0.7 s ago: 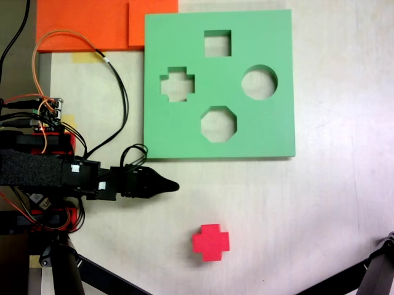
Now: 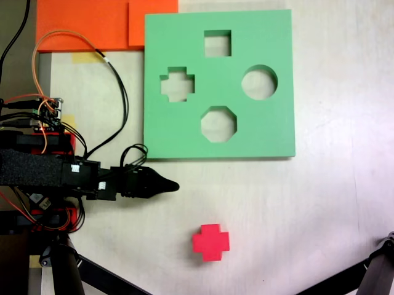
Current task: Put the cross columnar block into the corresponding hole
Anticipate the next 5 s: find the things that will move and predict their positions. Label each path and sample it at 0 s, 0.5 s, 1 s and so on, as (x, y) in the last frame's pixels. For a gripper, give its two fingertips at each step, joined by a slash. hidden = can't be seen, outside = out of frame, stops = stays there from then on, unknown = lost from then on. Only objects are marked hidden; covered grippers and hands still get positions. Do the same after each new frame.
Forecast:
red cross-shaped block: (211, 242) (211, 242) (211, 242) (211, 242) (211, 242) (211, 242) (211, 242) (209, 235) (201, 190) (186, 125) (172, 88)
black robot gripper: (179, 187)/(178, 185) (164, 204)/(163, 195) (149, 221)/(148, 204) (157, 242)/(156, 214) (197, 272)/(197, 224) (209, 278)/(209, 225) (211, 268)/(210, 225) (207, 254)/(207, 217) (194, 210)/(195, 170) (178, 143)/(181, 104) (165, 103)/(169, 68)

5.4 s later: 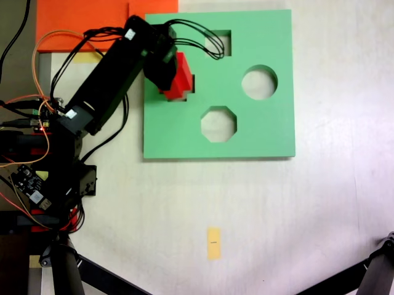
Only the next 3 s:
black robot gripper: (167, 90)/(171, 56) (169, 92)/(173, 57) (171, 92)/(174, 59) (168, 100)/(169, 58) (180, 131)/(171, 93) (186, 159)/(176, 135) (181, 173)/(178, 164)

